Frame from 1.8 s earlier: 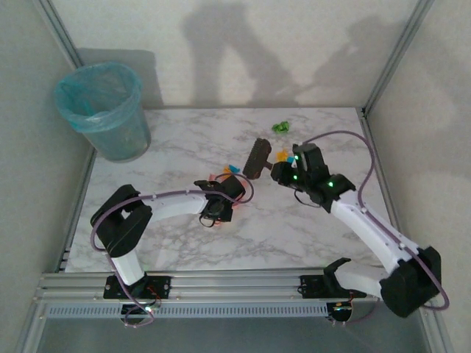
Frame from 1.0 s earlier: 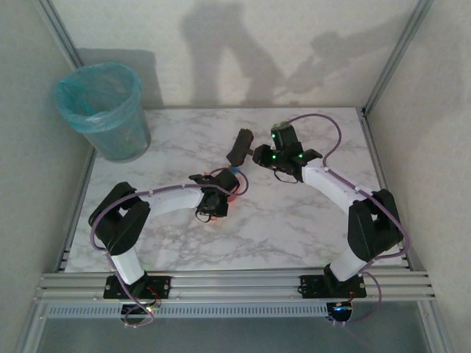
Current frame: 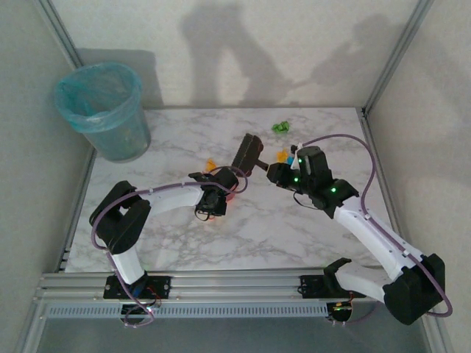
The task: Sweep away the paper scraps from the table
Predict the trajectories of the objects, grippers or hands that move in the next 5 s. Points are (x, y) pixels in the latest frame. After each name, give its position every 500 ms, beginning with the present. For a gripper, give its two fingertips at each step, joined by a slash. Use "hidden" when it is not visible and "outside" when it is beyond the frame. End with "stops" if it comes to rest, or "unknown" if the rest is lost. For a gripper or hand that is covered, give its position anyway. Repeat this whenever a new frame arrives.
pink dustpan: (219, 190) (218, 189) (218, 188) (218, 188) (214, 186) (207, 176) (200, 149) (181, 112) (152, 85) (127, 73) (106, 62)
brown hand brush: (251, 157) (247, 157) (245, 158) (246, 160) (257, 168) (274, 161) (280, 162) (278, 162) (276, 162) stops
blue paper scrap: hidden hidden hidden hidden (211, 173) hidden hidden (183, 109) (155, 90) hidden hidden
robot's left gripper: (210, 209)/(216, 210) (209, 209)/(215, 210) (209, 209)/(215, 210) (209, 208)/(214, 209) (205, 208)/(210, 209) (203, 198)/(209, 199) (199, 180)/(206, 179) (183, 139)/(190, 137) (150, 107)/(154, 102) (134, 83)/(135, 78) (123, 81)/(120, 75)
robot's right gripper: (269, 171)/(275, 173) (264, 164)/(271, 167) (257, 168)/(263, 170) (264, 173)/(271, 175) (270, 178)/(276, 180) (290, 182)/(296, 184) (290, 182)/(296, 185) (287, 182)/(294, 185) (286, 182)/(292, 185) stops

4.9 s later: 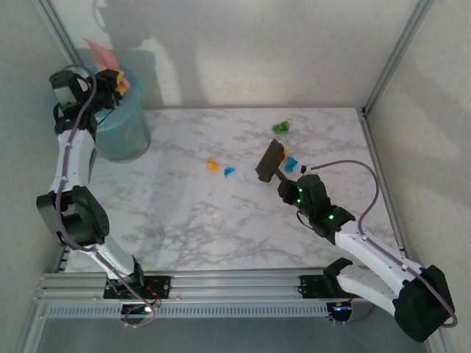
pink dustpan: (108, 63) (99, 55) (135, 53) (191, 123) (214, 198) (215, 211) (213, 211) (212, 210) (212, 210) (213, 207) (211, 205)
brown hand brush: (273, 163) (271, 163) (271, 163) (274, 161) (289, 155) (298, 139) (299, 128) (299, 118) (288, 122) (276, 141) (266, 156)
green paper scrap: (280, 127) (280, 127) (280, 127) (280, 127) (280, 127) (278, 126) (274, 124) (270, 121) (263, 128) (253, 147) (239, 165)
robot's left gripper: (123, 81)/(121, 74) (118, 78)/(115, 72) (139, 60)/(138, 54) (214, 158)/(219, 155) (209, 227)/(215, 227) (207, 231)/(213, 232) (204, 233)/(210, 234) (204, 232)/(210, 233) (204, 232)/(210, 233) (206, 229)/(212, 230) (204, 227)/(210, 228)
robot's right gripper: (283, 183)/(289, 185) (281, 183)/(288, 185) (281, 182)/(287, 184) (283, 184)/(289, 186) (296, 180)/(302, 183) (315, 137)/(320, 143) (305, 127)/(307, 133) (303, 120)/(304, 127) (293, 116)/(294, 123) (284, 146)/(286, 153) (269, 165)/(271, 172)

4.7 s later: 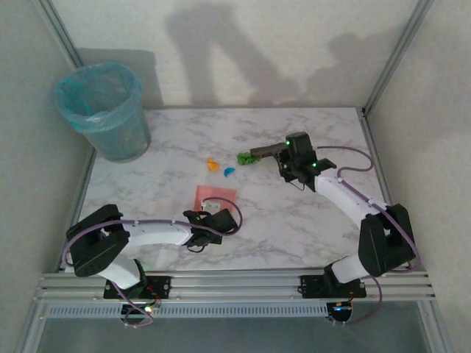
pink dustpan: (213, 206) (210, 204) (211, 203) (213, 199) (212, 192) (207, 187) (203, 183) (200, 180) (198, 178) stops
brown hand brush: (271, 153) (263, 158) (266, 149) (262, 145) (250, 151) (241, 152) (238, 143) (232, 140) (220, 143) (214, 153) (219, 152)
green paper scrap: (247, 158) (233, 170) (231, 167) (231, 167) (231, 166) hidden hidden hidden hidden hidden hidden
orange paper scrap: (212, 165) (212, 165) (212, 165) (212, 165) (211, 164) (209, 163) (205, 161) (203, 160) hidden hidden hidden
small blue paper scrap: (229, 171) (222, 177) (221, 177) (220, 177) (220, 176) hidden hidden hidden hidden hidden hidden
robot's left gripper: (207, 228)/(212, 229) (203, 225)/(209, 226) (203, 225)/(209, 225) (201, 222)/(207, 222) (202, 214)/(208, 215) (199, 209)/(205, 210) (194, 205)/(200, 206) (190, 203)/(196, 203) (189, 201)/(195, 202) stops
robot's right gripper: (278, 157)/(280, 164) (272, 165)/(275, 172) (276, 156)/(280, 161) (267, 155)/(271, 160) (261, 157)/(266, 162) (249, 166)/(254, 170) (253, 168)/(257, 173) (237, 144)/(242, 148) (231, 150)/(236, 154) (228, 161)/(233, 166) (238, 159)/(242, 164)

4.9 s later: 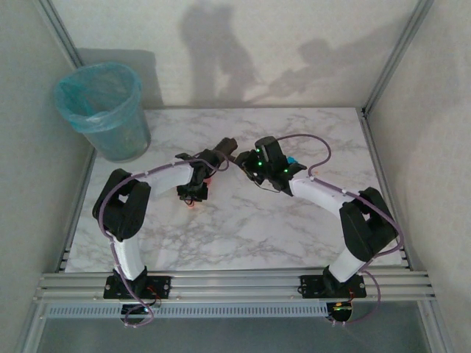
pink dustpan: (197, 174) (197, 174) (198, 172) (197, 170) (197, 169) (195, 166) (192, 156) (186, 127) (168, 100) (152, 82) (133, 69)
brown hand brush: (224, 154) (206, 143) (204, 150) (207, 153) (212, 155) (225, 148) (241, 143) (259, 146) (244, 147) (232, 147) (226, 147)
orange paper scrap: hidden hidden hidden hidden (205, 173) (204, 168) (203, 157) (198, 126) (175, 98) (153, 80) (134, 65)
robot's left gripper: (188, 198)/(194, 198) (189, 198)/(194, 199) (189, 195)/(195, 196) (189, 194)/(194, 194) (189, 192)/(194, 192) (188, 187)/(194, 187) (187, 181)/(193, 181) (187, 155)/(193, 153) (170, 127)/(176, 124) (148, 106)/(153, 102) (144, 87)/(147, 82)
robot's right gripper: (238, 161)/(242, 166) (224, 150)/(227, 154) (218, 156)/(222, 161) (227, 162)/(230, 167) (230, 163)/(234, 168) (242, 156)/(245, 161) (263, 157)/(267, 162) (279, 158)/(282, 164) (255, 157)/(259, 161) (246, 156)/(251, 160) (243, 156)/(247, 159)

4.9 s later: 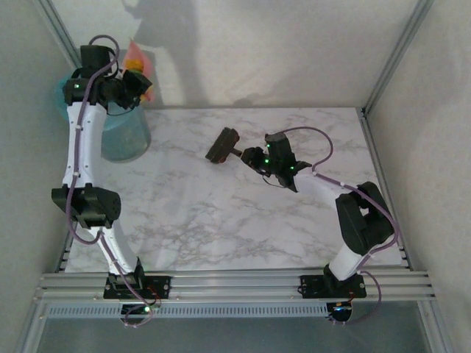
pink dustpan: (138, 69) (107, 65) (102, 63) (119, 53) (176, 119) (225, 184) (250, 205) (269, 215) (277, 210) (280, 203) (272, 204)
brown hand brush: (226, 147) (223, 148) (219, 148) (219, 148) (236, 141) (280, 133) (314, 145) (344, 161) (344, 166) (336, 169) (328, 174)
small orange paper scrap: hidden hidden hidden hidden hidden hidden hidden (313, 178) (313, 178) (312, 180) (306, 185)
robot's left gripper: (147, 92)/(150, 87) (123, 85)/(123, 79) (122, 82)/(120, 76) (132, 77)/(131, 71) (186, 141)/(189, 136) (225, 209)/(230, 208) (235, 240)/(241, 242) (252, 238)/(257, 241) (266, 229)/(271, 232) (262, 222)/(267, 225) (255, 222)/(260, 226)
robot's right gripper: (243, 156)/(248, 160) (240, 156)/(245, 160) (238, 156)/(242, 159) (238, 156)/(242, 159) (250, 155)/(255, 158) (287, 155)/(292, 159) (333, 159)/(338, 165) (346, 177)/(351, 184) (341, 175)/(345, 181) (338, 176)/(342, 182) (331, 182)/(335, 188)

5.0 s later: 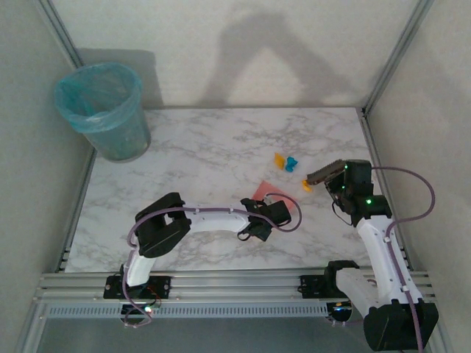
pink dustpan: (272, 204) (266, 205) (260, 205) (254, 206) (253, 206) (253, 205) (250, 201) stops
brown hand brush: (328, 174) (314, 179) (301, 184) (288, 189) (307, 174) (326, 159) (320, 152) (308, 160) (283, 179) (282, 185) (296, 179)
orange paper scrap: (279, 160) (279, 160) (279, 160) (279, 160) (279, 160) (279, 160) (279, 160) (279, 160) (269, 162) stops
blue paper scrap: (291, 163) (291, 163) (291, 163) (291, 163) (291, 163) (291, 163) (291, 163) (286, 172) hidden hidden hidden
robot's left gripper: (255, 222)/(260, 226) (246, 228)/(251, 232) (238, 224)/(243, 228) (237, 224)/(242, 227) (238, 224)/(243, 227) (238, 224)/(243, 227) (235, 220)/(240, 222) (236, 218)/(241, 221) (239, 220)/(245, 223) stops
robot's right gripper: (332, 182)/(336, 188) (320, 193)/(322, 200) (304, 198)/(307, 205) (302, 202)/(305, 209) (318, 181)/(322, 187) (334, 163)/(338, 170) (322, 154)/(326, 161) (311, 164)/(315, 170) (291, 187)/(295, 194) (291, 197)/(296, 203) (305, 195)/(310, 201)

